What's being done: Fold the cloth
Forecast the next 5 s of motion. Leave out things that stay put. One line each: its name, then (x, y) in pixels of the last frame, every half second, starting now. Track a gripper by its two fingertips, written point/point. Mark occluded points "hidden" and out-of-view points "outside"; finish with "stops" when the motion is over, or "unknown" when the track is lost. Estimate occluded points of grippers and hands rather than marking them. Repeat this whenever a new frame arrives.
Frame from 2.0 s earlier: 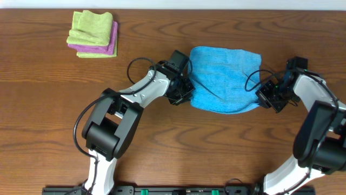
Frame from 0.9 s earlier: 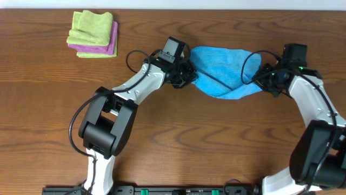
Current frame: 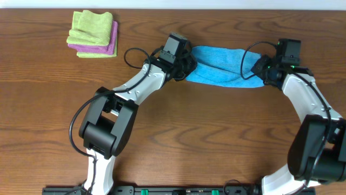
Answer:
robot's left gripper: (195, 65)/(196, 65) (192, 58)/(192, 58) (193, 56)/(193, 55) (192, 55)/(192, 54) (183, 61)/(197, 45) (190, 62)/(204, 45) (190, 62)/(207, 49) (177, 57)/(194, 44) (179, 57)/(196, 45) (172, 65)/(190, 54) (171, 65)/(189, 54)
robot's right gripper: (259, 69)/(259, 69) (262, 65)/(262, 65) (261, 61)/(261, 61) (262, 60)/(262, 60) (253, 53)/(271, 67) (248, 64)/(265, 80) (237, 57)/(250, 73) (234, 52)/(245, 68) (239, 39)/(249, 55) (236, 50)/(245, 70) (239, 57)/(251, 76)

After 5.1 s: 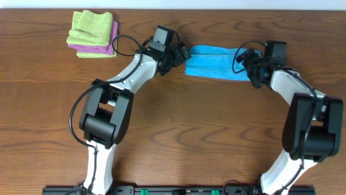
robot's left gripper: (171, 65)/(189, 54) (171, 64)/(189, 53) (171, 64)/(189, 53) (180, 69)/(198, 58) (199, 75)/(217, 66) (194, 65)/(213, 55) (195, 70)/(213, 58) (196, 63)/(213, 51) (193, 62)/(211, 50) (195, 69)/(212, 56) (194, 62)/(210, 48)
robot's right gripper: (239, 56)/(250, 75) (241, 50)/(253, 67) (243, 40)/(255, 57) (247, 24)/(259, 38) (249, 13)/(261, 26) (243, 30)/(258, 46) (235, 55)/(255, 65) (226, 70)/(247, 73) (228, 74)/(250, 77) (228, 73)/(249, 74) (228, 73)/(249, 74)

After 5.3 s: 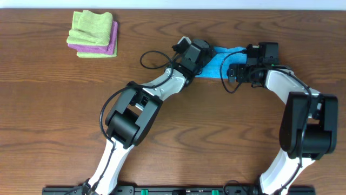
blue cloth: (224, 63) (225, 63) (225, 63) (224, 63) (224, 61) (224, 60) (223, 60) (223, 60) (223, 61) (223, 61) (212, 68)
robot's left gripper: (197, 62)/(212, 47) (202, 69)/(216, 53) (195, 59)/(209, 43) (196, 54)/(208, 38) (200, 42)/(211, 26) (190, 36)/(201, 19) (183, 29)/(199, 16) (207, 36)/(228, 28) (206, 55)/(225, 48) (201, 64)/(220, 57) (188, 78)/(208, 74)
robot's right gripper: (228, 73)/(249, 74) (228, 73)/(249, 74) (228, 73)/(249, 74) (228, 73)/(249, 74) (228, 73)/(249, 74) (228, 73)/(249, 74) (228, 74)/(249, 77) (247, 68)/(270, 75) (258, 69)/(278, 79) (257, 66)/(277, 76) (254, 64)/(274, 73)

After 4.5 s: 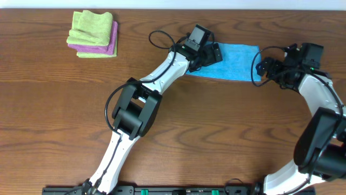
blue cloth: (223, 61) (212, 68) (201, 79) (201, 78) (200, 78) (199, 78) (198, 79) (197, 79) (196, 80) (193, 80) (190, 81)
robot's left gripper: (201, 64)/(220, 57) (188, 78)/(208, 74) (176, 91)/(195, 89) (175, 88)/(194, 87) (177, 85)/(196, 83) (177, 81)/(197, 80) (167, 78)/(186, 76) (154, 72)/(176, 70) (148, 74)/(170, 72) (138, 73)/(162, 73) (133, 75)/(155, 76)
robot's right gripper: (257, 66)/(277, 76) (254, 64)/(274, 73) (229, 70)/(250, 76) (225, 73)/(244, 78) (220, 75)/(237, 79) (224, 82)/(228, 84) (228, 83)/(228, 83) (229, 86)/(229, 86) (223, 86)/(223, 86) (225, 82)/(225, 82) (211, 82)/(211, 82)

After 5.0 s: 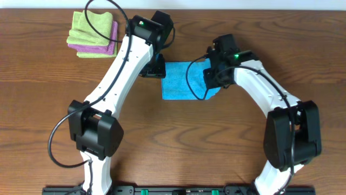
blue cloth: (190, 81) (187, 81) (184, 81) stops
robot's left gripper: (133, 75)/(154, 76) (125, 72)/(148, 72) (118, 71)/(141, 72) (108, 72)/(132, 72) stops
robot's right gripper: (210, 82)/(210, 82) (200, 80)/(200, 80) (190, 84)/(190, 84) (184, 84)/(184, 84) (166, 91)/(189, 80) (174, 93)/(198, 85) (171, 107)/(190, 89) (173, 106)/(187, 91) (170, 105)/(183, 91) (173, 101)/(179, 94) (171, 99)/(171, 99)

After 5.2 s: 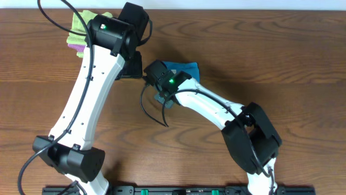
robot's left gripper: (108, 71)/(131, 72) (108, 71)/(131, 72) (108, 71)/(131, 72) (108, 71)/(131, 72) (109, 71)/(131, 72) (117, 68)/(142, 71) (131, 78)/(156, 82) (134, 79)/(160, 84) (135, 76)/(161, 81) (137, 76)/(163, 81) (139, 78)/(162, 82)
robot's right gripper: (168, 93)/(168, 93) (166, 91)/(166, 91) (166, 88)/(166, 88) (160, 91)/(160, 91) (153, 91)/(173, 77) (191, 70)/(212, 77) (195, 85)/(218, 90) (233, 87)/(264, 81) (247, 121)/(279, 118) (247, 123)/(278, 120) (247, 134)/(278, 131)

